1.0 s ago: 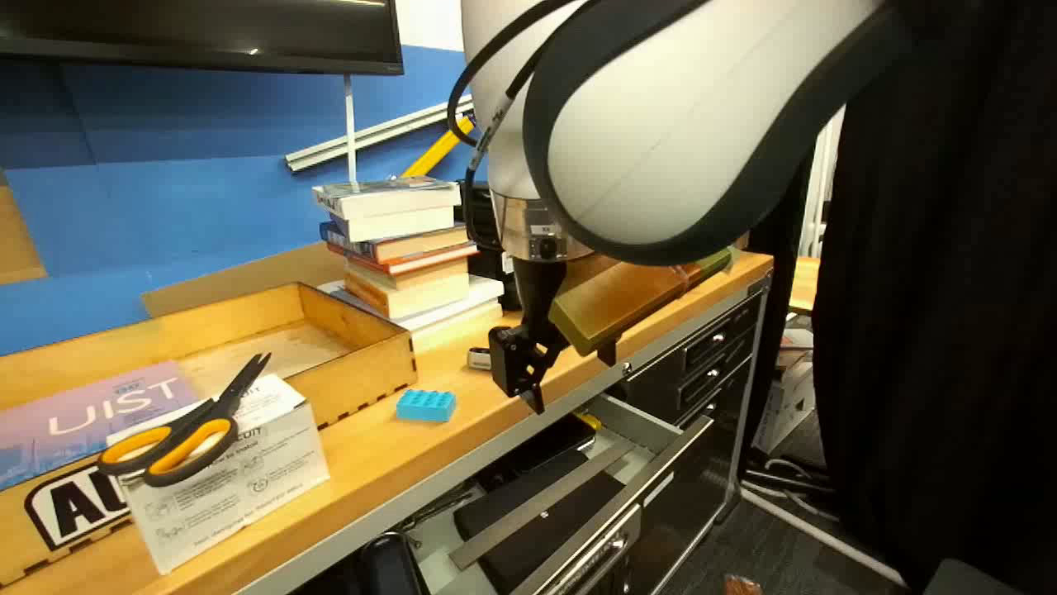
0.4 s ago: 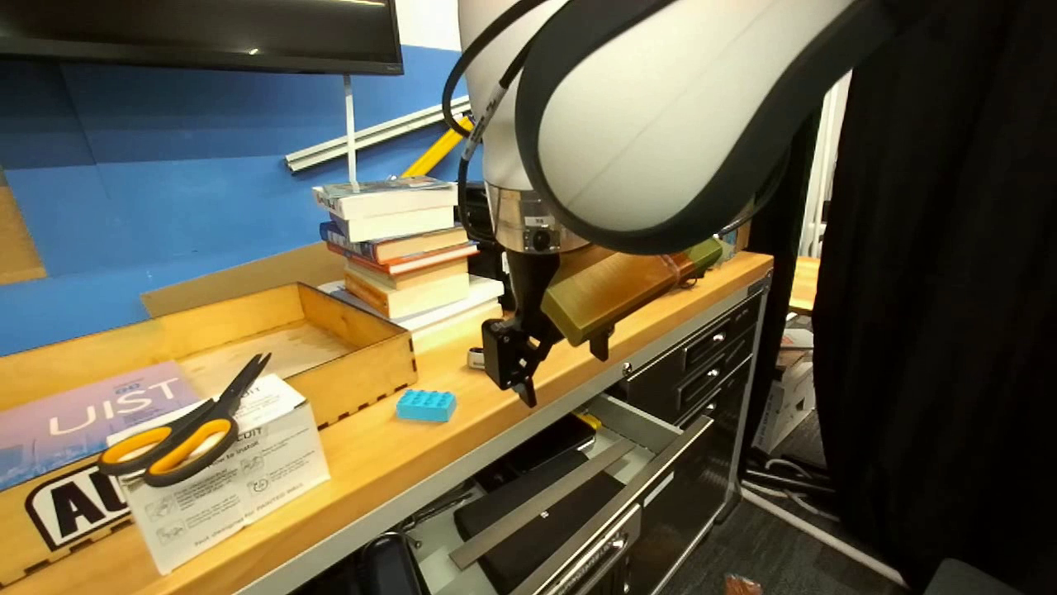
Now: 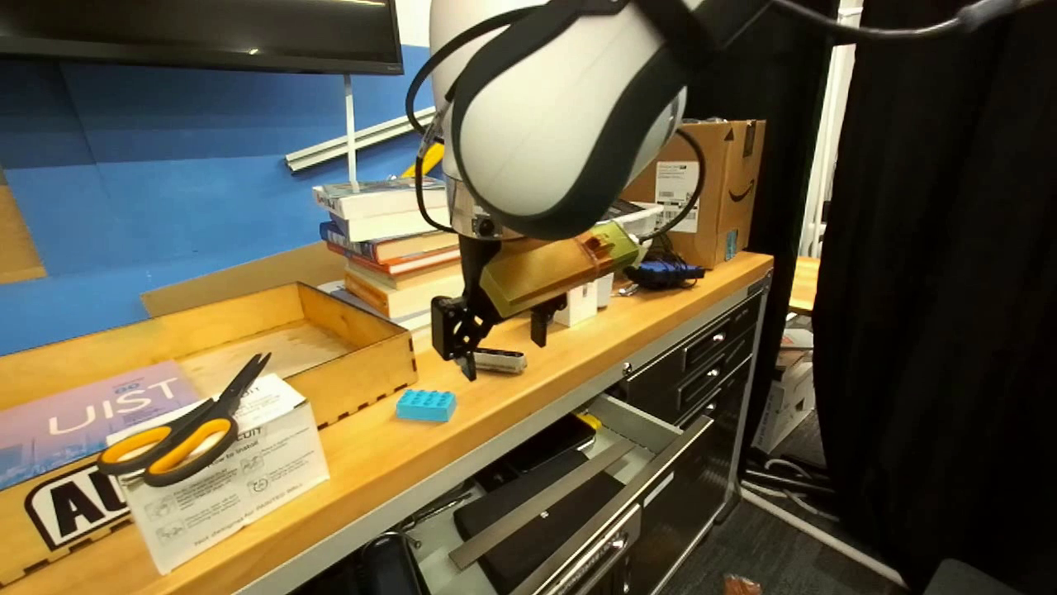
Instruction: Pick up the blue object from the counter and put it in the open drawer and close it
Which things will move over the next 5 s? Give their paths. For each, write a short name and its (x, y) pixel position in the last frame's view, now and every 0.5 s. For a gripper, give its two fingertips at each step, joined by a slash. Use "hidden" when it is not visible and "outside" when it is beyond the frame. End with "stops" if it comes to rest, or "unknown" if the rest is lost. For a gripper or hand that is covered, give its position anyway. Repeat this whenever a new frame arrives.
blue toy brick: (426, 405) (426, 405) (429, 407) (463, 420) (529, 456) (556, 500) (558, 515) (562, 521) (573, 532) (588, 545) (593, 550)
black metal tool drawer: (542, 509) (542, 509) (542, 509) (542, 509) (542, 509) (542, 509) (542, 509) (545, 512) (555, 521) (569, 532) (573, 535)
gripper: (536, 344)/(473, 375) (465, 379)/(401, 401) (446, 405)/(402, 424) (453, 403)/(430, 416) (527, 439)/(505, 457) (567, 491)/(545, 510) (582, 471)/(530, 514) (637, 484)/(587, 528) (672, 491)/(625, 529) (700, 498)/(655, 541) (726, 496)/(682, 547)

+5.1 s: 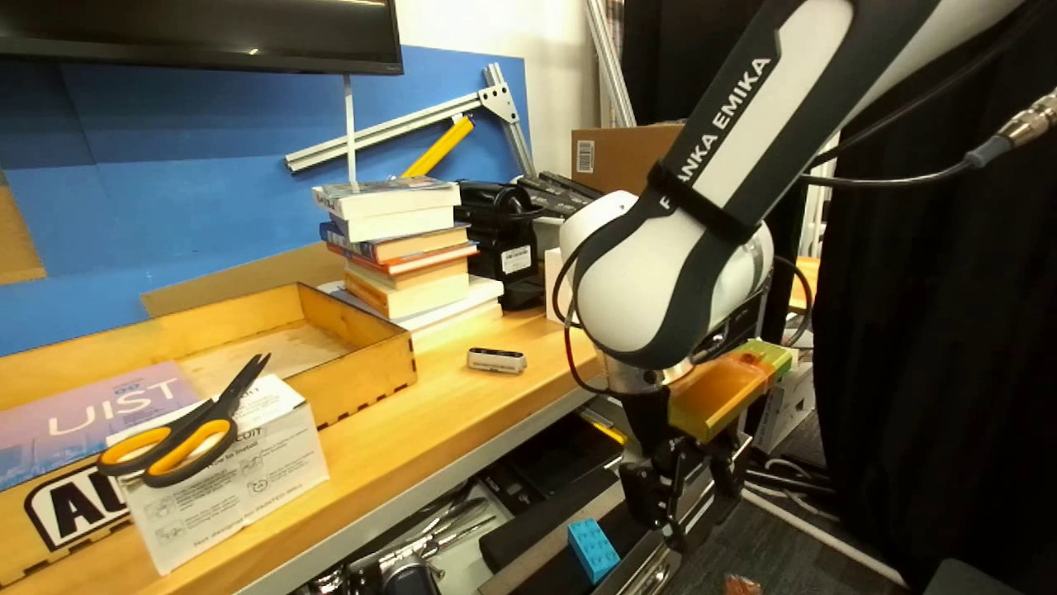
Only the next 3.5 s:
blue toy brick: (593, 550) (564, 527) (505, 474) hidden hidden hidden hidden hidden
black metal tool drawer: (573, 535) (549, 519) (504, 496) (484, 488) stops
gripper: (727, 497)/(682, 548) (709, 502)/(656, 550) (643, 462)/(586, 497) (622, 442)/(563, 468) (637, 429)/(576, 453) (628, 467)/(572, 498) (631, 461)/(577, 493) (618, 426)/(560, 455)

